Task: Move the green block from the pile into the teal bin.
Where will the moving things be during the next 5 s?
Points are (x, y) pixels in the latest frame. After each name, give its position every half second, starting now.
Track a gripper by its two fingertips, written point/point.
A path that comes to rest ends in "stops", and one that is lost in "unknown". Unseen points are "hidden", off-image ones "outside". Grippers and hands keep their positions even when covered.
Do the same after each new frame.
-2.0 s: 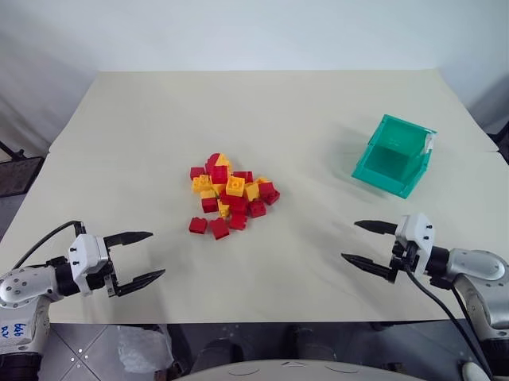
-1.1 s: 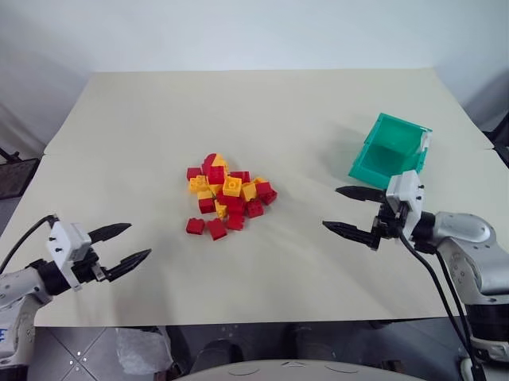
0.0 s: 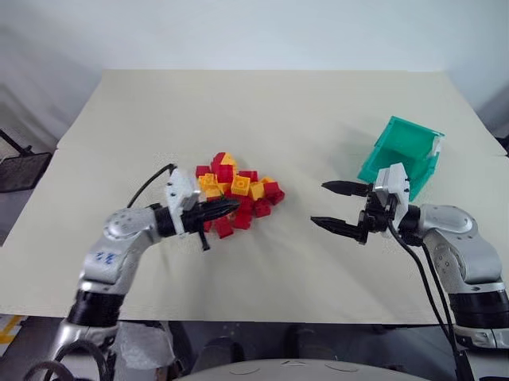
green block: hidden (227, 187) (225, 187) (224, 187) (224, 187) (224, 187) (224, 186) (223, 188) (215, 190) (218, 192) (218, 187)
red cube block: (225, 174) hidden (182, 141) (183, 141) (184, 141) (182, 141) (184, 141) (180, 142) (173, 144) (176, 142) (177, 141)
small yellow block: (266, 184) (271, 167) (298, 167) (303, 167) (303, 167) (301, 167) (303, 167) (300, 167) (293, 166) (295, 166) (297, 165)
small red block: (277, 196) (285, 194) (293, 196) (295, 196) (295, 196) (294, 196) (296, 196) (292, 196) (286, 194) (288, 194) (290, 194)
yellow cube block: (240, 185) (212, 168) (190, 185) (183, 189) (183, 189) (183, 189) (184, 190) (180, 190) (174, 193) hidden (177, 190)
yellow wedge block: hidden (228, 206) (228, 206) (228, 206) (228, 206) (227, 206) (228, 206) (225, 206) (217, 211) (219, 218) (221, 217)
red studded block: (224, 227) (222, 227) (222, 227) (222, 227) (222, 227) (221, 227) (223, 227) (220, 227) (215, 231) (218, 240) (220, 240)
left gripper: (239, 201)/(240, 204) (231, 175)/(232, 178) (212, 175)/(213, 178) (176, 192)/(188, 208) (138, 198)/(159, 225) (203, 174)/(220, 197) (217, 164)/(235, 186) (224, 176)/(233, 190) (213, 181)/(225, 201) (214, 183)/(224, 206) (217, 176)/(228, 192)

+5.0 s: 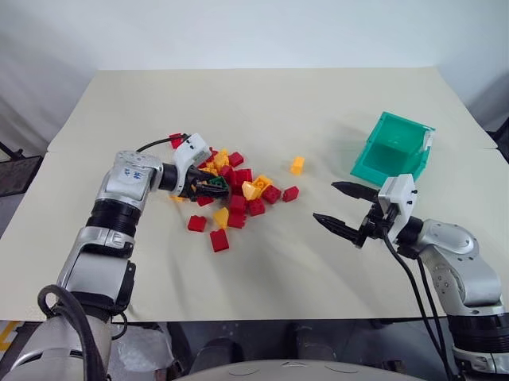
green block: (218, 187) (219, 187) (220, 187) (219, 171) (231, 148) (304, 206) (317, 225) (309, 224) (316, 225) (306, 224) (307, 224)
red cube block: (177, 141) (177, 141) (178, 141) hidden hidden (178, 141) (183, 140) (178, 141) (187, 139) (173, 141) (174, 141)
yellow cube block: (177, 190) hidden (181, 190) (181, 189) (181, 188) (179, 188) (183, 187) hidden (188, 185) (176, 188) (176, 188)
left gripper: (217, 176)/(228, 192) (212, 183)/(222, 197) (213, 172)/(226, 194) (216, 163)/(229, 180) (231, 141)/(244, 159) (305, 199)/(316, 217) (314, 216)/(319, 246) (264, 189)/(270, 225) (233, 195)/(235, 237) (223, 197)/(227, 240) (219, 199)/(228, 244)
right gripper: (331, 183)/(313, 214) (336, 183)/(317, 213) (336, 184)/(317, 214) (342, 186)/(322, 214) (353, 186)/(332, 214) (378, 196)/(358, 226) (375, 198)/(355, 229) (368, 198)/(352, 232) (441, 211)/(424, 250) (348, 207)/(339, 243) (308, 210)/(303, 239)

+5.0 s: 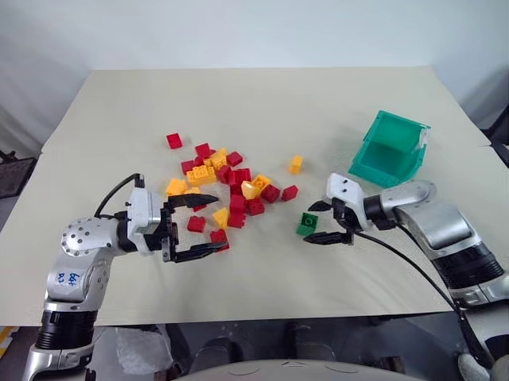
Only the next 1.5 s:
green block: (307, 224) (337, 193) (373, 155) (387, 136)
left gripper: (219, 199)/(228, 244) (238, 180)/(251, 222) (263, 156)/(278, 195) (282, 137)/(301, 174)
right gripper: (308, 210)/(303, 239) (333, 184)/(329, 205) (367, 150)/(364, 162) (381, 132)/(379, 140)

